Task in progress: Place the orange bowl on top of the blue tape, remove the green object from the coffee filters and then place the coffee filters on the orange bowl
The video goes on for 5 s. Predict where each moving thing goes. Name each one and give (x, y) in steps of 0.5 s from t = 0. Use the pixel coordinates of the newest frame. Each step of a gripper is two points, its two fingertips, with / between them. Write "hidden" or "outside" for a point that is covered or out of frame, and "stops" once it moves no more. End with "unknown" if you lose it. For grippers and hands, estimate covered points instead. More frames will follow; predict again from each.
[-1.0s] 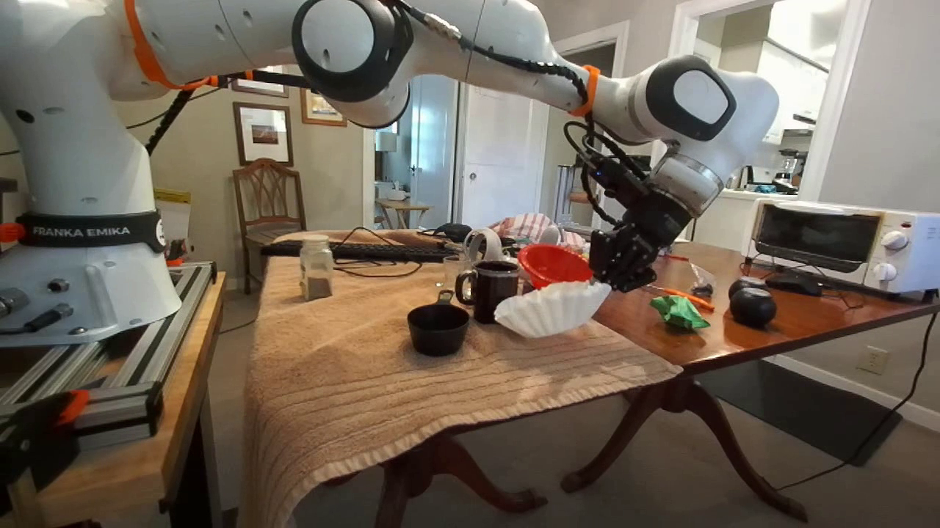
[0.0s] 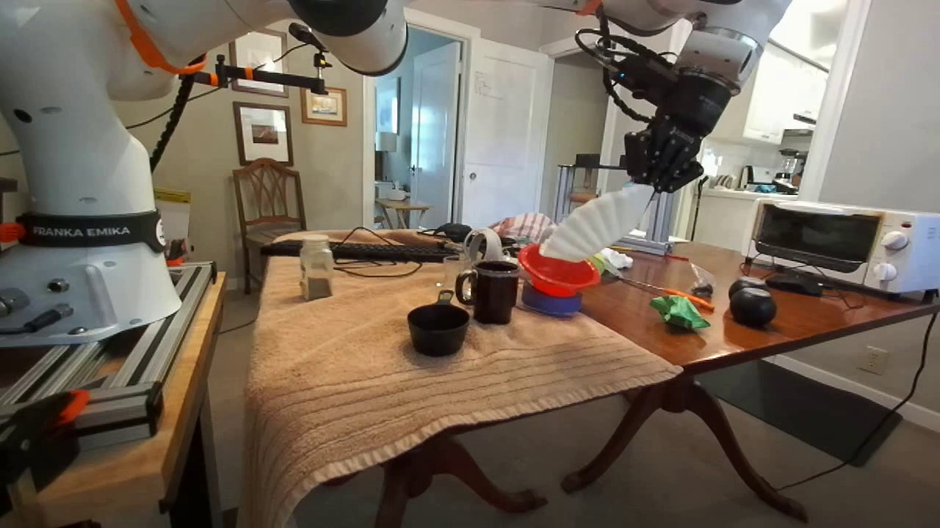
white coffee filters: (596, 223) (583, 225) (570, 227) (569, 227) (559, 226) (537, 221) (533, 220) (533, 221) (534, 226) (563, 230) (585, 236)
gripper: (635, 215)/(635, 216) (625, 255)/(626, 255) (600, 212)/(600, 212) (590, 209)/(590, 209) (588, 210)/(588, 210) (555, 207)/(555, 207) (553, 209)/(553, 210) (554, 210)/(554, 210) (545, 214)/(545, 214) (569, 217)/(568, 217) (583, 222)/(583, 223)

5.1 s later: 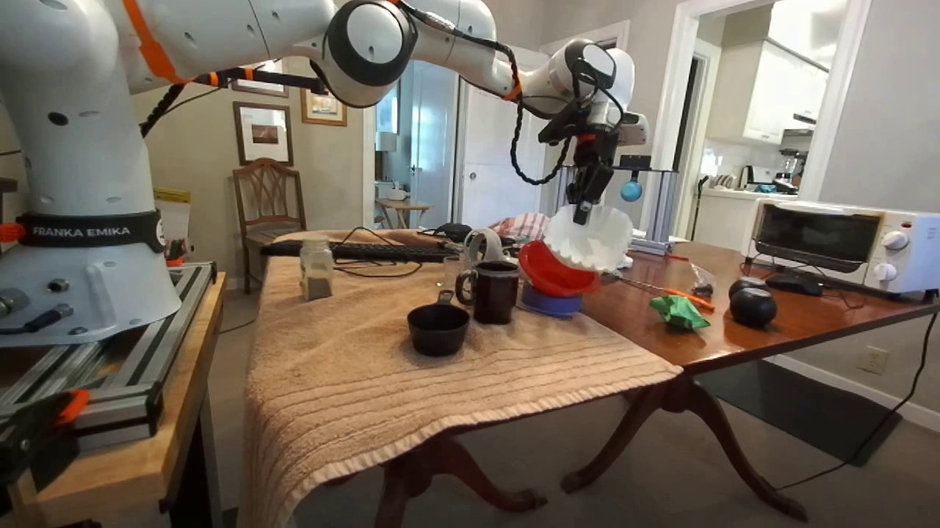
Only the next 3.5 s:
white coffee filters: (589, 238) (578, 244) (567, 250) (565, 255) stops
gripper: (580, 223)/(580, 223) (571, 229)/(570, 229) (559, 234)/(558, 234) (556, 243)/(556, 243) (554, 247)/(554, 247) (563, 242)/(547, 241) (578, 213)/(553, 214) (585, 181)/(559, 182)

